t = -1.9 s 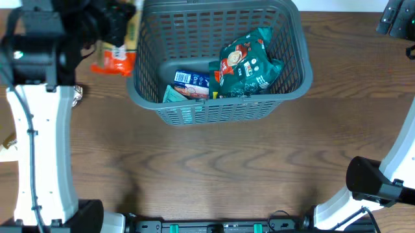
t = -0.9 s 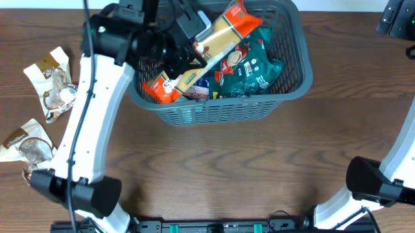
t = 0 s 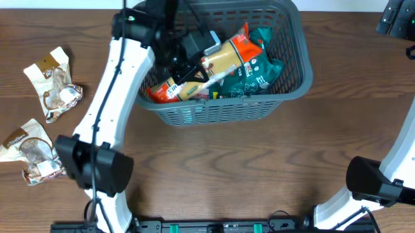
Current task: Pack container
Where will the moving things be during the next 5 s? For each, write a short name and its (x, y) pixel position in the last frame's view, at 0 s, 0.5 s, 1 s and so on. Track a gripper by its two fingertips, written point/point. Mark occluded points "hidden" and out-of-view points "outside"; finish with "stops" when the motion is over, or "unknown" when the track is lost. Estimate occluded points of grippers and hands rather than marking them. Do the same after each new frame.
orange spaghetti packet: (205, 69) (211, 78) (207, 75) stops
robot's left gripper: (202, 73)/(203, 75) (208, 81)/(209, 83) (205, 78)/(205, 80) (201, 63)/(212, 89) (203, 31)/(222, 58) outside (3, 41)/(48, 22) (39, 59)/(75, 47) (27, 77)/(58, 60) (51, 97)/(80, 83) (54, 91)/(82, 77)

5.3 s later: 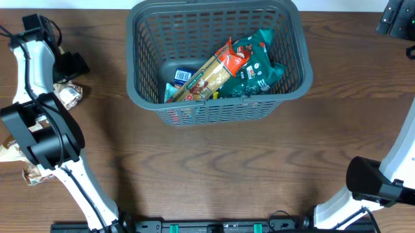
cream and brown pouch: (54, 84) (54, 84) (58, 85) (64, 85) (64, 84) (72, 54) (86, 33) (128, 51) (170, 70) (178, 73) (178, 73)
robot's left gripper: (54, 87)/(82, 74) (55, 92)/(83, 79) (57, 96)/(84, 83) (70, 90)/(71, 89) (67, 88)/(68, 88) (25, 41)/(26, 41) (103, 12)/(104, 12) (186, 31)/(186, 31) (182, 27)/(209, 46) (97, 24)/(144, 29) (9, 126)/(51, 102)

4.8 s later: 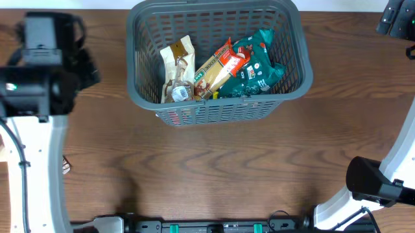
cream and brown pouch: (34, 152) (34, 152) (34, 152) (34, 152) (34, 152) (34, 152) (34, 152) (35, 151) (31, 141) (26, 125) (24, 99)
robot's left gripper: (31, 86)/(77, 70) (2, 151)/(39, 122) (33, 182)/(65, 155) (21, 197)/(45, 168) (22, 184)/(47, 159) (23, 169)/(49, 148) (13, 165)/(40, 145) (26, 169)/(52, 150) (44, 155)/(46, 153) (52, 148)/(54, 146) (21, 101)/(23, 99)

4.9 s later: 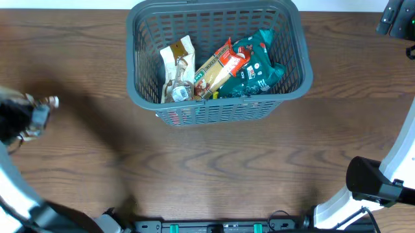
cream and brown pouch: (21, 113) (58, 56) (129, 32) (183, 33) (211, 42) (213, 59) stops
robot's left gripper: (24, 113)/(26, 112) (55, 48)/(58, 47) (126, 22)/(129, 23) (189, 31)/(191, 32) (210, 53)/(212, 54) (199, 48)/(226, 62) (147, 27)/(186, 40) (69, 59)/(122, 63) (67, 77)/(119, 82) (45, 76)/(103, 72) outside/(56, 122)

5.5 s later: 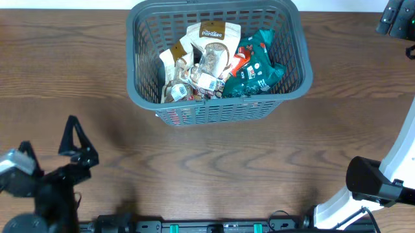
robot's left gripper: (29, 139)/(69, 118) (57, 133)/(88, 113) (69, 138)/(95, 120) (76, 143)/(99, 124) (84, 146)/(103, 127) (88, 146)/(106, 128) (88, 146)/(106, 128) (88, 146)/(106, 128) (88, 146)/(106, 128) (87, 146)/(106, 128) (86, 139)/(122, 133)
robot's right gripper: (394, 15)/outside (394, 15)/outside (394, 15)/outside (394, 15)/outside (394, 15)/outside (394, 15)/outside (394, 15)/outside (394, 15)/outside (394, 15)/outside (398, 2)/outside outside

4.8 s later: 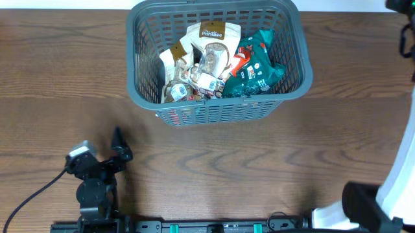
robot's left gripper: (82, 144)/(114, 131) (112, 131)/(147, 138) (121, 131)/(154, 142) stops
robot's right gripper: outside (333, 28)/(379, 32) (311, 87)/(350, 90) (290, 121)/(325, 117) (284, 132)/(318, 127) (283, 135)/(317, 131) (289, 132)/(324, 129) stops

